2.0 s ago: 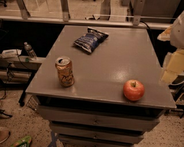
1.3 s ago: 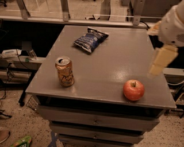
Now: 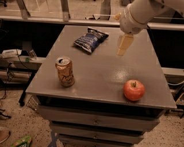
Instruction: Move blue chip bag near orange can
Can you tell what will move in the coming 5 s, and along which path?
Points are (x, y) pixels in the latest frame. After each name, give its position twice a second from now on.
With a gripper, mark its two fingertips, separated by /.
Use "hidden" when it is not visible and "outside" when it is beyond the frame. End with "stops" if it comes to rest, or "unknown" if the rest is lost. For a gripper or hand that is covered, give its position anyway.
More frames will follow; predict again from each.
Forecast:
blue chip bag: (91, 40) (91, 40) (91, 40) (91, 40) (91, 40) (91, 40) (91, 40) (91, 40) (91, 40) (91, 39) (93, 36)
robot gripper: (113, 18)/(119, 57) (105, 17)/(115, 51) (99, 18)/(111, 49) (92, 21)/(107, 48) (87, 24)/(104, 49) (83, 27)/(101, 51) (79, 30)/(98, 54) (79, 34)/(96, 55) (82, 41)/(93, 54) (83, 42)/(89, 49) (84, 37)/(88, 42)

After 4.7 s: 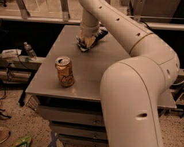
blue chip bag: (91, 39) (94, 35) (94, 35) (91, 40) (88, 50) (87, 56) (87, 59) (87, 60) stops
robot gripper: (83, 42)/(88, 48) (84, 35)/(89, 39) (83, 33)/(88, 38) (81, 36)/(86, 41) (78, 45)/(83, 50) (77, 51)/(82, 56) (77, 55)/(82, 60) (77, 58)/(82, 63) (76, 58)/(82, 64) (76, 59)/(82, 65) (72, 57)/(83, 69)

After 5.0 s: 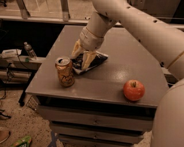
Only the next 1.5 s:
robot gripper: (72, 57)/(83, 69) (68, 49)/(91, 73) (79, 43)/(103, 72) (90, 40)/(112, 70)

